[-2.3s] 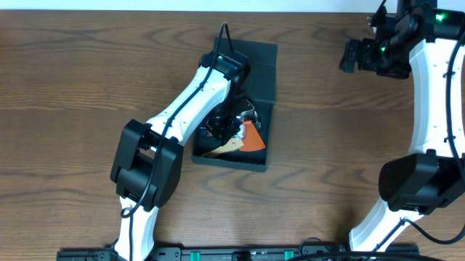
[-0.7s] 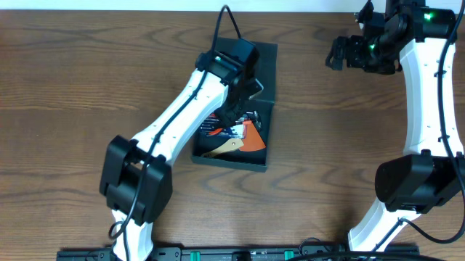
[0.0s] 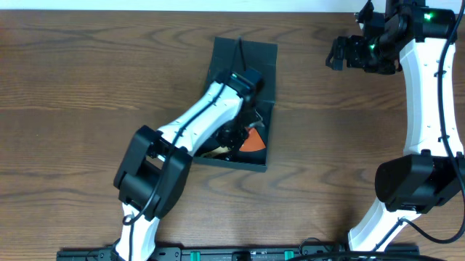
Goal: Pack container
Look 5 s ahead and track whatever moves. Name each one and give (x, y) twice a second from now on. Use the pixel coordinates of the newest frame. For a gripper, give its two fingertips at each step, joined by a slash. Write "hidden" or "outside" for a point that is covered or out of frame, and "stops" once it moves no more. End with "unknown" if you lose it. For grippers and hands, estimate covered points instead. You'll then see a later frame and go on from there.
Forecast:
small black-handled hammer: (242, 136) (247, 138) (250, 142) (251, 143) (251, 143) hidden (228, 137) (228, 137) (228, 137) (234, 134) (249, 126)
orange scraper with wooden handle: (241, 142) (244, 144) (248, 146) (248, 147) (248, 147) (247, 147) (228, 143) (223, 141) (223, 141) (230, 139) (246, 132)
left gripper: (225, 150)/(232, 153) (230, 155)/(238, 158) (232, 148)/(239, 152) (234, 146)/(242, 150) (241, 157)/(249, 160) (241, 163)/(249, 166) (228, 154)/(236, 157) (221, 131)/(229, 134) (194, 111)/(202, 114) (176, 106)/(183, 108) (192, 111)/(197, 110)
right gripper: (326, 65)/(336, 70) (326, 65)/(336, 70) (326, 64)/(336, 69) (326, 63)/(337, 69) (327, 62)/(337, 68) (328, 62)/(337, 68) (328, 62)/(337, 68) (320, 66)/(329, 71) (296, 84)/(304, 88) (278, 96)/(283, 100) (277, 89)/(281, 93)

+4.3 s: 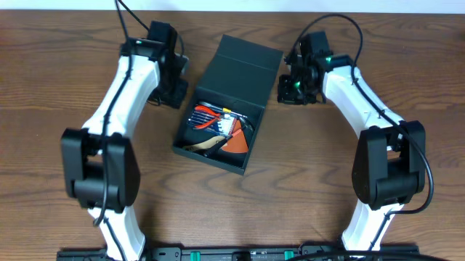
dark green hinged box: (230, 105) (236, 98) (240, 93) (240, 93) (241, 93) (241, 93) (241, 93) (242, 90) (241, 81) (242, 109) (243, 117)
small black-handled hammer: (228, 137) (243, 129) (255, 123) (255, 123) (255, 123) (255, 123) (255, 123) (255, 121) (253, 120) hidden hidden
orange scraper with wooden handle: (223, 141) (240, 135) (253, 130) (253, 130) (253, 130) (253, 130) (253, 130) (253, 129) (251, 127) hidden hidden
left gripper: (169, 104)/(177, 107) (185, 109)/(191, 109) (198, 109)/(202, 107) (197, 93)/(198, 90) (199, 79)/(199, 76) (203, 74)/(203, 71) (203, 78)/(203, 75) (205, 78)/(205, 74) (204, 67)/(204, 60) (205, 67)/(204, 62) (201, 105)/(203, 102)
right gripper: (278, 99)/(284, 103) (277, 92)/(282, 96) (277, 85)/(279, 90) (275, 80)/(277, 88) (274, 75)/(276, 85) (273, 70)/(277, 81) (272, 67)/(277, 81) (273, 65)/(277, 79) (275, 57)/(277, 70) (270, 51)/(279, 66) (275, 88)/(280, 98)

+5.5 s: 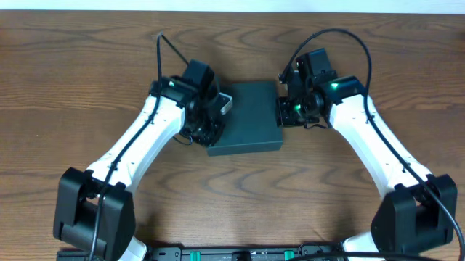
left gripper: (211, 146)/(217, 142) (209, 153)/(214, 149) (119, 140)/(153, 136) (42, 168)/(110, 161) (16, 194)/(98, 188) (17, 197)/(98, 193) stops
right gripper: (278, 116)/(280, 126) (275, 123)/(278, 134) (311, 105)/(334, 103) (354, 145)/(390, 135) (365, 196)/(415, 178) (358, 220)/(411, 200) (362, 213)/(418, 196) (361, 176)/(420, 166) (319, 163)/(363, 152) (313, 163)/(351, 154) (313, 162)/(352, 154)

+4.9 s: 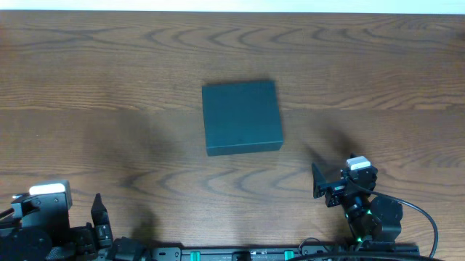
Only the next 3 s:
left gripper: (17, 197)/(98, 193) (17, 197)/(98, 193) (51, 169)/(112, 160) (82, 150)/(129, 139) (88, 151)/(132, 141) (93, 152)/(136, 142) (98, 153)/(139, 143)

